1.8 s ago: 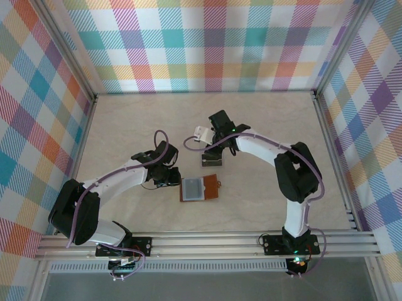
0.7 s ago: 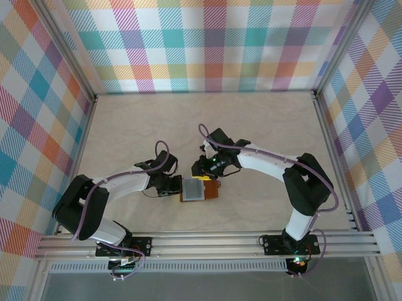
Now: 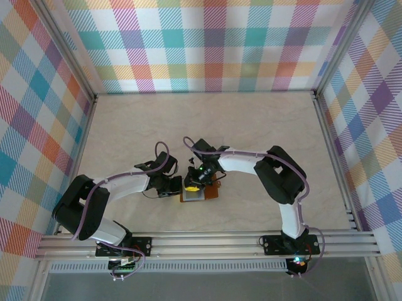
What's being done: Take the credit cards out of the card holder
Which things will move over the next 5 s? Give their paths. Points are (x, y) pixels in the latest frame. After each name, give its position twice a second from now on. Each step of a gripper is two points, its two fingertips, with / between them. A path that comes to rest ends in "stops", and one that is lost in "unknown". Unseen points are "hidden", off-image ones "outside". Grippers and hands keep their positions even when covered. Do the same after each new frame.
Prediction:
robot's left gripper: (180, 192)/(180, 192) (180, 192)/(180, 192) (180, 192)/(180, 192) (178, 190)/(178, 190) (184, 184)/(184, 184) (184, 187)/(185, 187) (184, 187)/(185, 187) (183, 187)/(184, 187) (180, 187)/(181, 187) (186, 186)/(186, 186) (184, 188)/(185, 188)
robot's right gripper: (186, 188)/(188, 189) (189, 188)/(198, 189) (203, 190)/(215, 188) (214, 191)/(225, 189) (210, 190)/(221, 188) (199, 185)/(206, 185) (193, 187)/(199, 187) (195, 188)/(200, 188) (197, 185)/(203, 185) stops

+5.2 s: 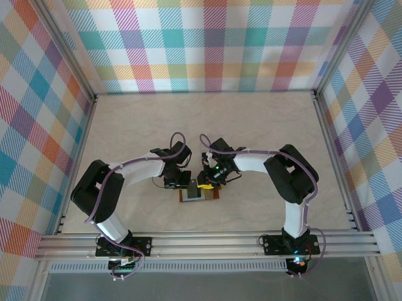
black credit card: (194, 188) (198, 188) (201, 188) (206, 187) (205, 187) (204, 183) (207, 167) (209, 153) stops
robot's left gripper: (184, 188)/(185, 188) (184, 188)/(184, 188) (184, 188)/(184, 188) (184, 187)/(184, 187) (184, 187)/(185, 187) (184, 187)/(185, 187) (182, 180)/(184, 180) (175, 187)/(177, 187) (176, 190)/(178, 190) stops
robot's right gripper: (198, 186)/(201, 187) (197, 186)/(198, 187) (203, 185)/(203, 185) (212, 184)/(212, 184) (206, 183)/(209, 184) (205, 183)/(206, 183) (210, 162)/(210, 162) (212, 151)/(212, 151) (213, 148)/(213, 148) (214, 152)/(214, 152) (213, 150)/(213, 145)

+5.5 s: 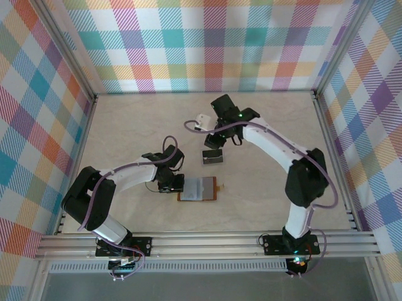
robot's right gripper: (207, 143)/(210, 134) (197, 159)/(200, 158) (188, 183)/(190, 183) (183, 188)/(185, 188) (186, 187)/(194, 188) (199, 186)/(211, 185) (210, 188)/(221, 186) (209, 189)/(218, 187) (196, 187)/(202, 187) (193, 187)/(197, 188) (195, 188)/(198, 188)

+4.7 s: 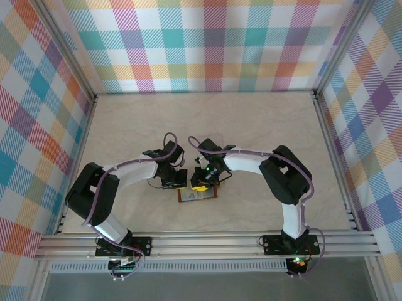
white patterned credit card: (191, 189) (192, 188) (192, 188) (193, 188) (193, 187) (193, 187) (193, 187) (193, 187) (196, 187) (201, 186) (202, 186)
robot's right gripper: (193, 188)/(197, 189) (197, 187)/(200, 188) (192, 186)/(196, 186) (192, 187)/(196, 188) (194, 185)/(200, 186) (194, 183)/(200, 184) (196, 182)/(200, 184) (195, 185)/(198, 186) (200, 185)/(200, 185) (209, 183)/(209, 183) (205, 183)/(206, 183)

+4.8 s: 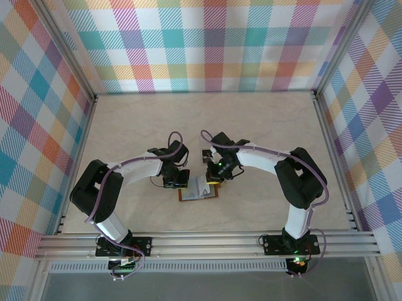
white patterned credit card: (203, 185) (201, 186) (207, 171) (208, 150) (212, 144) (211, 146) (214, 149) (214, 150) (214, 150) (214, 151) hidden
robot's left gripper: (184, 187)/(185, 187) (184, 187)/(185, 187) (184, 182)/(185, 182) (175, 185)/(177, 185) (173, 184)/(174, 184) (173, 185)/(175, 185) (174, 186)/(176, 186) (175, 186)/(176, 186) (176, 186)/(177, 186) (178, 187)/(178, 187) (179, 190)/(179, 190)
robot's right gripper: (208, 183)/(208, 183) (202, 185)/(203, 185) (208, 172)/(208, 172) (211, 147)/(211, 147) (216, 144)/(216, 143) (217, 147)/(217, 146) (219, 150)/(218, 146) (216, 143)/(216, 137) (215, 143)/(215, 135) (206, 142)/(211, 136) (200, 171)/(203, 171)

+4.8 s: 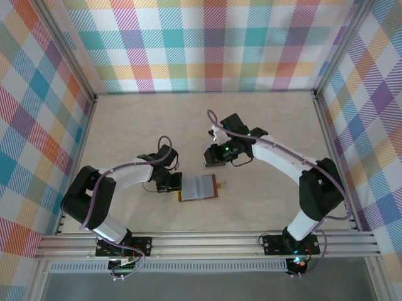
robot's right gripper: (205, 160)/(209, 160) (188, 189)/(189, 189) (188, 190)/(191, 190) (194, 188)/(204, 188) (208, 188)/(218, 186) (212, 189)/(220, 188) (198, 183)/(202, 183) (193, 182)/(196, 183) (196, 184)/(199, 185) (201, 186)/(204, 186) (197, 187)/(201, 189)

